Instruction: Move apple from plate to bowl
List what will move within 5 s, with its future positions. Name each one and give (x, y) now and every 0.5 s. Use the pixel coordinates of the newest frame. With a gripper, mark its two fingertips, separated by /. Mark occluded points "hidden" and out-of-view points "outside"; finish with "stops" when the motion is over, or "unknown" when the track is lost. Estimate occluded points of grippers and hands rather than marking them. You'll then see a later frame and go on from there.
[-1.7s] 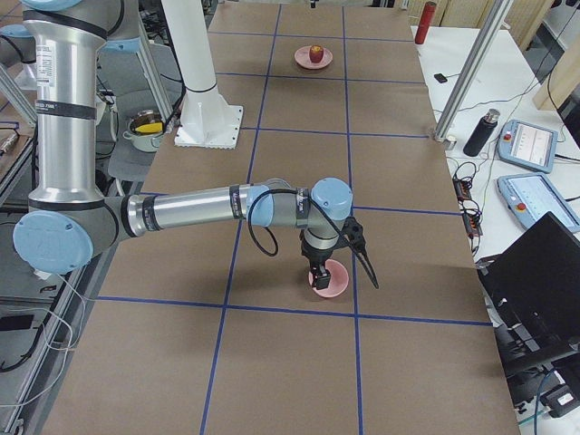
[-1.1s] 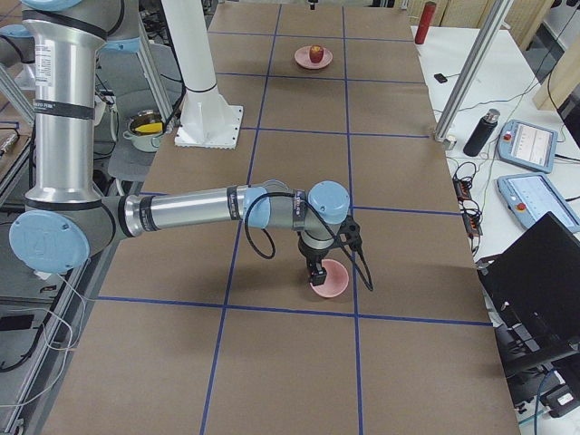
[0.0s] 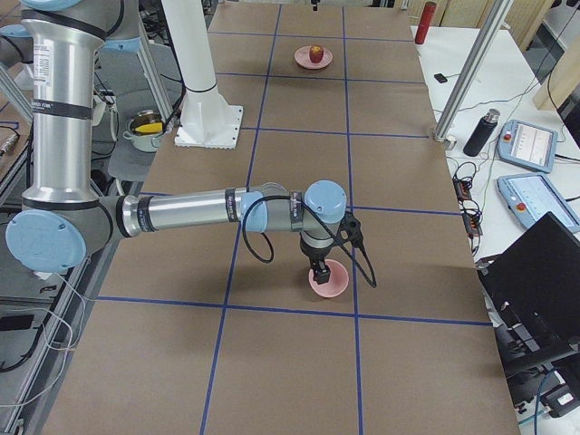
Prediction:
pink bowl: (328, 278) (328, 278) (328, 278) (328, 278) (328, 278) (328, 278) (328, 278) (330, 255) (334, 208) (335, 171) (334, 144)
robot's left gripper: (318, 1)/(315, 9) (317, 1)/(315, 9) (317, 2)/(315, 10) (317, 2)/(315, 10) (318, 3)/(315, 11) (318, 3)/(316, 11) (319, 3)/(317, 11) (320, 3)/(317, 12) (320, 4)/(318, 12) (325, 5)/(323, 13) (325, 16)/(324, 24)
robot's right gripper: (306, 248)/(317, 277) (303, 254)/(314, 283) (305, 259)/(318, 287) (311, 268)/(324, 295) (316, 277)/(329, 302) (316, 281)/(329, 305) (321, 289)/(330, 306) (330, 293)/(330, 294) (337, 236)/(338, 237) (334, 159)/(334, 160) (330, 128)/(330, 129)

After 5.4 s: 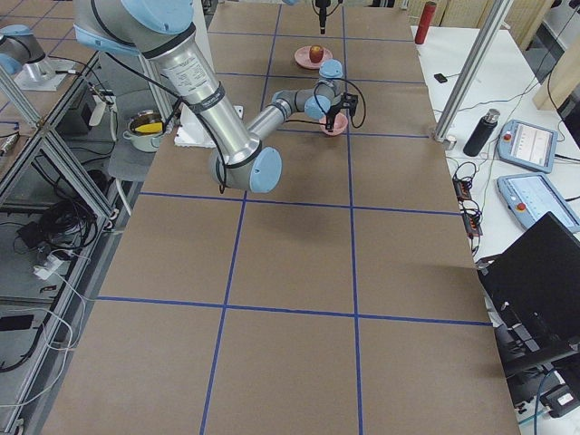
red apple: (316, 53) (316, 53) (316, 53) (317, 55) (320, 63) (323, 72) (327, 93) (331, 116) (332, 120) stops
robot's left gripper: (323, 25)/(322, 32) (319, 37)/(318, 45) (316, 44)/(315, 53) (316, 47)/(315, 57) (315, 49)/(315, 56) (322, 66)/(324, 72) (334, 99)/(339, 107) (330, 113)/(335, 122) (328, 116)/(333, 125) (330, 113)/(336, 124) (321, 90)/(324, 100)
robot's right gripper: (330, 128)/(330, 131) (334, 120)/(333, 129) (338, 116)/(334, 134) (333, 130)/(329, 149) (328, 152)/(326, 173) (322, 191)/(324, 214) (318, 214)/(323, 238) (318, 218)/(322, 242) (317, 219)/(321, 244) (318, 222)/(322, 246) (320, 223)/(325, 248)

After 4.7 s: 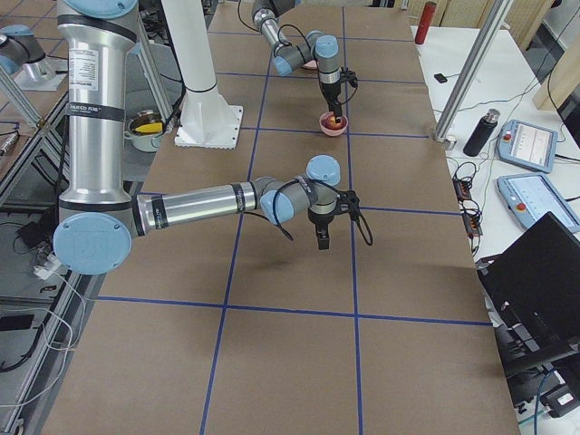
robot's left gripper: (330, 110)/(335, 121) (318, 74)/(319, 83) (326, 31)/(322, 40) (331, 16)/(326, 24) stops
robot's right gripper: (318, 222)/(322, 246) (321, 225)/(326, 251) (323, 230)/(328, 256) (324, 229)/(329, 257) (324, 230)/(329, 257) (324, 228)/(330, 256) (326, 228)/(332, 255) (326, 232)/(331, 259) (325, 234)/(331, 261) (325, 239)/(332, 266) (332, 237)/(339, 264)

